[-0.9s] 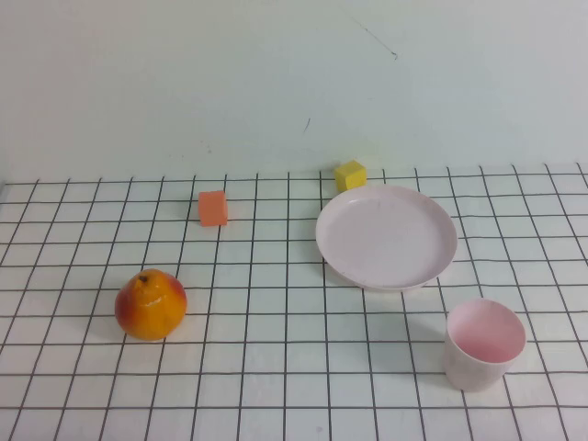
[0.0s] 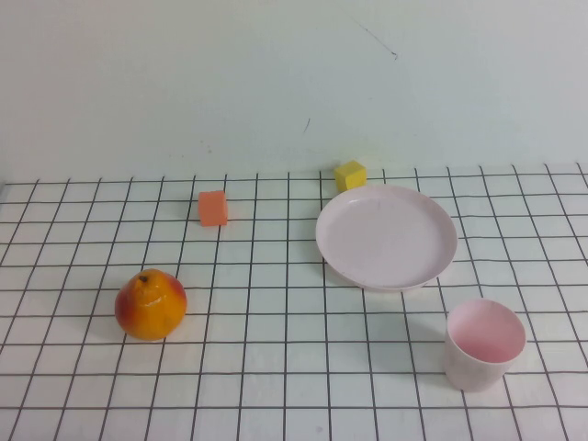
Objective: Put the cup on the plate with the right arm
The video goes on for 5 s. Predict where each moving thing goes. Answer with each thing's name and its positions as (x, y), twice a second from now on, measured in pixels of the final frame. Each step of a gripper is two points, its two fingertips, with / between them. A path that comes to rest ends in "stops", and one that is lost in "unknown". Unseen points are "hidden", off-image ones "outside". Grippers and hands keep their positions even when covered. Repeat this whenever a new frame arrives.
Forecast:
pink cup: (484, 345) (484, 345) (484, 345) (484, 345) (484, 345) (484, 345) (482, 341) (472, 326) (442, 255) (402, 172) (395, 190)
robot's right gripper: outside outside outside outside outside outside (505, 284)/(529, 268) (479, 348)/(495, 332) (451, 212)/(453, 211) (412, 186)/(413, 185) (403, 197)/(417, 189)

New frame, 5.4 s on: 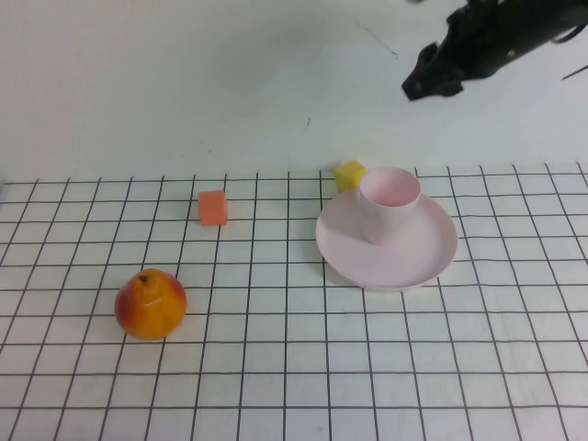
robot's right gripper: (410, 88)/(430, 76) outside outside outside outside outside outside outside outside outside outside

